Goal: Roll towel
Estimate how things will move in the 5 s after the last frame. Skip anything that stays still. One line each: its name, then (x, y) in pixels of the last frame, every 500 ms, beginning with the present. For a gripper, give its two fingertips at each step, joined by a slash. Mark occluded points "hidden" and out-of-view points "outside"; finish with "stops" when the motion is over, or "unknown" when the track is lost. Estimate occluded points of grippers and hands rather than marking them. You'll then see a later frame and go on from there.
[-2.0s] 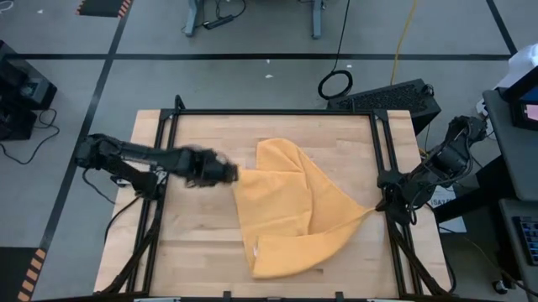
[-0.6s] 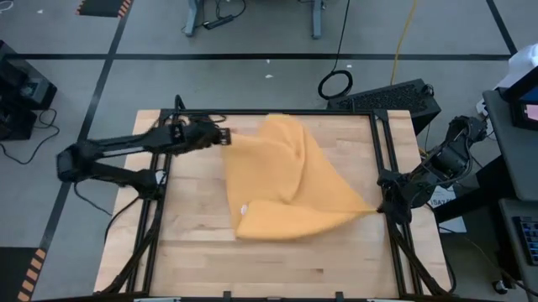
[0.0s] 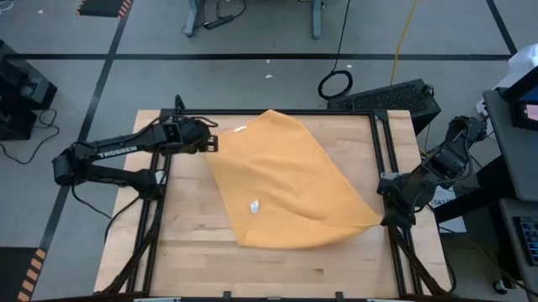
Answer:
orange towel: (282, 186) (284, 195) (280, 203) (276, 211) (273, 216) (273, 216) (274, 216) (276, 215) (277, 208) (274, 199) (271, 189)
robot's left gripper: (201, 143)/(206, 143) (241, 135)/(248, 135) (264, 168)/(267, 169) (249, 188)/(250, 189) (256, 140)/(257, 140) (257, 125)/(265, 126) (266, 133)/(273, 135) (275, 130)/(275, 130) (261, 132)/(263, 134) (248, 138)/(254, 143) (216, 151)/(220, 156)
robot's right gripper: (383, 225)/(383, 225) (379, 236)/(379, 236) (375, 237)/(375, 237) (379, 252)/(379, 252) (376, 248)/(376, 248) (373, 246)/(373, 246) (372, 245)/(372, 245) (372, 244)/(372, 244) (371, 242)/(371, 242) (370, 238)/(370, 238) (369, 229)/(369, 229)

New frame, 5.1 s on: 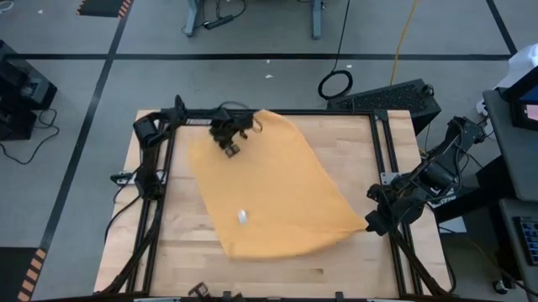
orange towel: (270, 187) (269, 185) (272, 187) (278, 189) (279, 190) stops
robot's left gripper: (218, 138)/(222, 143) (245, 133)/(250, 137) (254, 184)/(260, 191) (259, 208)/(270, 215) (265, 220)/(272, 225) (269, 220)/(270, 221) (266, 225)/(267, 225) (268, 215)/(274, 223) (269, 217)/(274, 224) (267, 215)/(271, 219) (263, 210)/(270, 218)
robot's right gripper: (368, 230)/(368, 230) (356, 229)/(356, 229) (366, 227)/(366, 227) (380, 230)/(380, 229) (376, 226)/(376, 226) (371, 221)/(371, 221) (367, 220)/(367, 220) (365, 218)/(365, 218) stops

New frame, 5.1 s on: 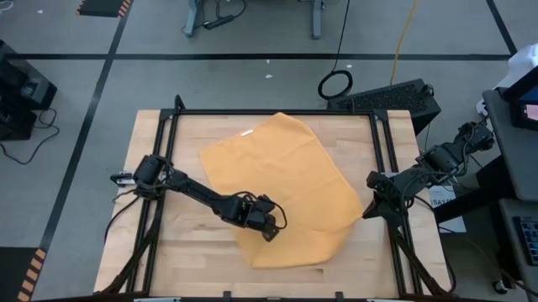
orange towel: (281, 193) (279, 195) (279, 198) (279, 198) (279, 198) (279, 198) (276, 195) (283, 210) (279, 200) (284, 185) (284, 188)
robot's left gripper: (266, 214)/(272, 221) (265, 220)/(266, 221) (268, 227)/(273, 235) (269, 227)/(273, 235) (271, 227)/(274, 232) (279, 234)/(279, 234) (255, 238)/(255, 238) (243, 276)/(243, 276) (211, 228)/(211, 228) (221, 195)/(221, 195) (207, 207)/(207, 207)
robot's right gripper: (364, 217)/(364, 217) (364, 217)/(364, 217) (364, 217)/(364, 217) (364, 217)/(364, 217) (363, 216)/(363, 216) (362, 216)/(362, 216) (364, 219)/(364, 219) (389, 244)/(389, 244) (347, 193)/(347, 193) (371, 187)/(371, 187) (390, 223)/(390, 223)

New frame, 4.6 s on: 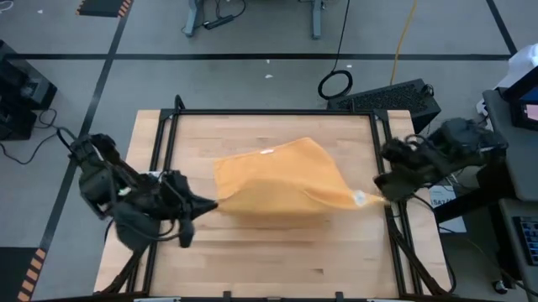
orange towel: (286, 182) (283, 189) (281, 196) (279, 202) (278, 199) stops
robot's left gripper: (217, 203)/(217, 203) (209, 199)/(209, 199) (213, 202)/(213, 202) (215, 170)/(215, 170) (227, 158)/(227, 158) (225, 149)/(225, 150) (221, 145)/(228, 152) (257, 142)/(265, 149) (292, 149)/(293, 163) (309, 158)/(309, 169) (313, 165)/(313, 165)
robot's right gripper: (387, 200)/(387, 200) (381, 215)/(381, 215) (366, 202)/(366, 202) (345, 182)/(345, 182) (338, 190)/(338, 190) (338, 179)/(338, 179) (329, 170)/(329, 170) (328, 165)/(328, 165) (325, 164)/(325, 164) (325, 164)/(325, 164) (327, 168)/(328, 167)

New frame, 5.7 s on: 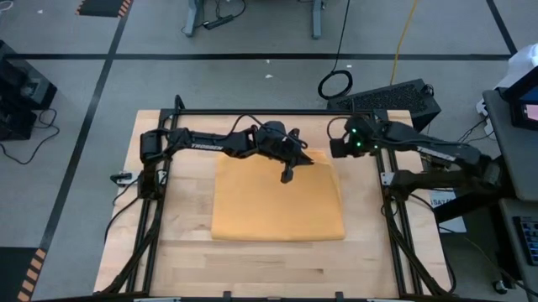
orange towel: (277, 197) (277, 196) (277, 196) (280, 194) (288, 190) (293, 186) stops
robot's right gripper: (334, 153)/(342, 153) (332, 168)/(339, 168) (326, 163)/(329, 164) (325, 159)/(325, 159) (337, 152)/(339, 151) (335, 153)/(343, 153) (341, 154)/(349, 157) (346, 152)/(357, 156) (339, 128)/(346, 129) (334, 145)/(335, 139) (320, 154)/(322, 148)

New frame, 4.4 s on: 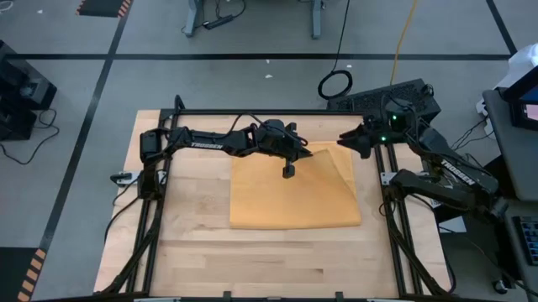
orange towel: (293, 186) (293, 186) (293, 186) (293, 186) (293, 186) (294, 185) (297, 185) (297, 185) (288, 188) (281, 187) (281, 187)
robot's left gripper: (312, 154)/(312, 154) (312, 154)/(312, 154) (311, 153)/(311, 154) (285, 131)/(288, 137) (249, 141)/(253, 146) (248, 146)/(251, 150) (250, 151)/(253, 154) (249, 185)/(251, 189) (232, 194)/(234, 198) (233, 183)/(236, 187) (225, 203)/(231, 204)
robot's right gripper: (336, 141)/(338, 136) (322, 153)/(323, 146) (320, 151)/(320, 151) (332, 148)/(332, 147) (341, 142)/(342, 142) (348, 138)/(348, 138) (351, 140)/(357, 137) (339, 170)/(345, 166) (331, 191)/(335, 189) stops

